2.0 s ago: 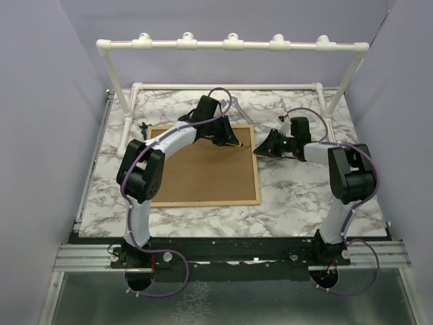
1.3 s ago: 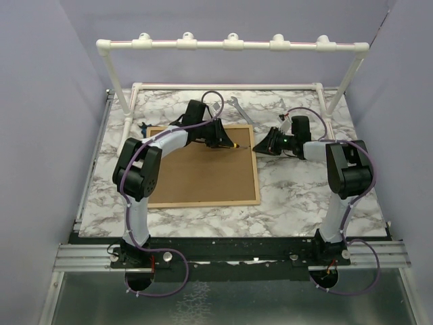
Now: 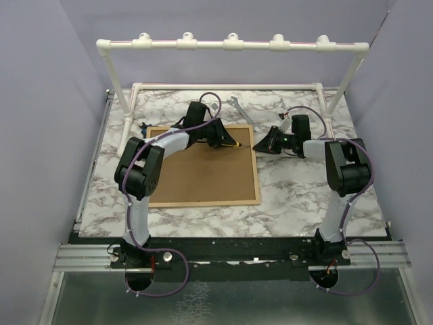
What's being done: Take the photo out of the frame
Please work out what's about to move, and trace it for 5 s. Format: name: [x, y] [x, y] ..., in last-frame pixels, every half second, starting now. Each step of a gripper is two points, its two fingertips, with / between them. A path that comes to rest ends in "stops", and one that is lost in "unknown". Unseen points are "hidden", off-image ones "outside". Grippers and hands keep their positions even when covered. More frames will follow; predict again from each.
wooden picture frame: [201, 164] [202, 159] [204, 157] [203, 156] [203, 157] [203, 158] [203, 158] [206, 157] [213, 155] [221, 152] [226, 151]
yellow-handled screwdriver: [233, 144] [237, 142] hidden hidden hidden hidden [198, 141] [188, 144] [187, 145] [185, 146] [185, 149]
robot's left gripper: [235, 144]/[236, 143] [240, 142]/[242, 141] [249, 142]/[251, 142] [253, 145]/[256, 145] [252, 149]/[254, 149] [231, 142]/[234, 142] [196, 144]/[199, 143] [188, 146]/[190, 145] [186, 146]/[188, 145] [185, 148]/[188, 147] [187, 150]/[190, 150]
robot's right gripper: [253, 149]/[253, 149] [254, 147]/[255, 147] [256, 146]/[257, 146] [253, 147]/[255, 147] [251, 154]/[259, 155] [252, 164]/[259, 165] [252, 165]/[257, 166] [257, 161]/[261, 162] [252, 165]/[258, 166] [264, 163]/[267, 164] [279, 157]/[291, 158]

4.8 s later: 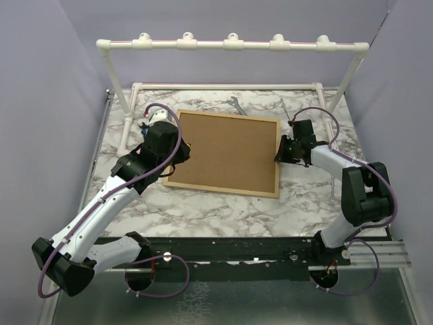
wooden picture frame: [225, 151] [226, 151] [227, 151] [227, 151] [226, 156] [226, 159] [226, 161] [229, 167] [230, 170] stops
yellow-handled screwdriver: [184, 146] [186, 152] hidden [169, 150] [170, 153] [176, 158] [186, 160] [200, 149] [207, 148] [211, 148] [215, 149]
robot's left gripper: [186, 149]/[188, 148] [188, 155]/[191, 155] [179, 151]/[182, 150] [171, 151]/[174, 150] [172, 156]/[174, 155] [176, 159]/[178, 158] [190, 165]/[192, 163] [199, 149]/[200, 148] [210, 152]/[211, 151] [212, 152]/[213, 151] [214, 152]/[215, 151]
robot's right gripper: [277, 159]/[281, 160] [278, 152]/[292, 153] [223, 176]/[233, 169] [212, 189]/[219, 180] [223, 199]/[228, 193] [229, 199]/[236, 193] [224, 188]/[242, 179] [219, 161]/[229, 167] [218, 147]/[223, 153] [217, 143]/[220, 148] [218, 144]/[220, 148]

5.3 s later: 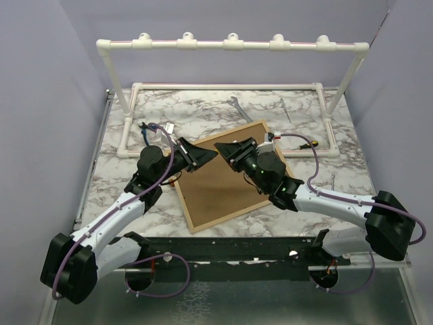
yellow-handled screwdriver: [218, 150] [220, 150] [230, 146] [229, 170] [228, 180] [227, 183] [226, 181] [233, 169] [236, 145] [234, 139] [235, 141]
robot's left gripper: [216, 153]/[217, 153] [217, 153]/[218, 152] [212, 155]/[220, 151] [210, 155]/[218, 153] [219, 157]/[223, 156] [222, 158]/[224, 158] [225, 160]/[225, 160] [225, 147]/[225, 147] [220, 123]/[220, 123] [217, 119]/[217, 119] [217, 120]/[217, 120]
robot's right gripper: [217, 143]/[219, 148] [216, 146]/[217, 149] [228, 142]/[229, 143] [226, 174]/[227, 173] [223, 180]/[224, 178] [222, 181]/[222, 180] [220, 181]/[220, 179] [225, 172]/[233, 163] [237, 143]/[236, 147] stops

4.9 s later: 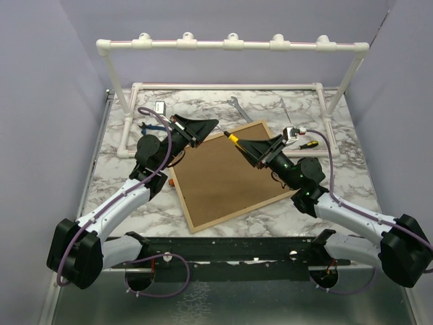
wooden picture frame: [230, 172] [230, 172] [230, 172] [230, 172] [230, 172] [233, 170] [239, 165] [250, 162] [261, 165] [271, 169] [272, 169]
yellow-handled screwdriver: [235, 141] [235, 142] [235, 151] [241, 162] [241, 166] [242, 167] [245, 167] [249, 167] [251, 171] [248, 177] [247, 179]
robot's left gripper: [217, 119]/[217, 119] [217, 122]/[217, 122] [208, 132]/[214, 124] [180, 175]/[189, 168] [171, 191]/[180, 184] [177, 194]/[183, 189] [185, 187]/[185, 187] [200, 170]/[200, 170] [207, 173]/[207, 173] [219, 172]/[220, 172] [215, 173]/[220, 172]
robot's right gripper: [238, 140]/[237, 144] [237, 142]/[236, 142] [238, 150]/[238, 151] [245, 166]/[246, 166] [243, 166]/[244, 166] [243, 166]/[244, 166] [245, 168]/[246, 168] [252, 166]/[253, 166] [251, 173]/[252, 173] [251, 175]/[252, 176] [250, 179]/[251, 179]

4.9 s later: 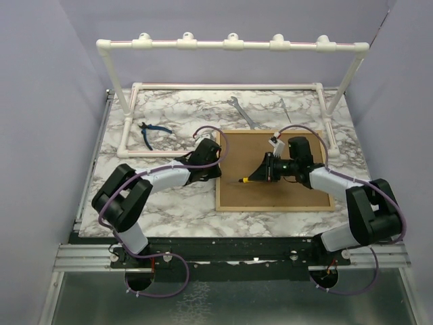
yellow-handled screwdriver: [248, 179] [246, 179] [243, 178] [241, 177] stops

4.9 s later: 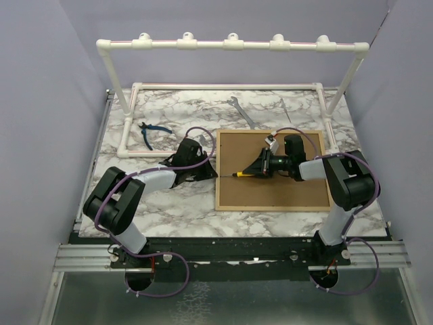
yellow-handled screwdriver: [239, 175] [239, 175] [236, 172] [233, 169] [236, 166] [240, 163] [246, 158] [248, 153] [244, 150] stops
robot's left gripper: [217, 175]/[218, 175] [218, 175]/[218, 175] [217, 175]/[217, 175] [217, 174]/[217, 174] [217, 174]/[217, 174] [218, 176]/[218, 176] [219, 183]/[219, 183] [212, 160]/[216, 159] [215, 156]/[218, 155] [218, 154]/[221, 153] [219, 154]/[220, 154]
robot's right gripper: [244, 173]/[244, 174] [242, 173]/[243, 174] [238, 171]/[240, 172] [230, 167]/[233, 168] [222, 167]/[225, 168] [229, 169]/[231, 169] [248, 158]/[250, 158] [250, 153]/[251, 154] [246, 147]/[247, 148] stops

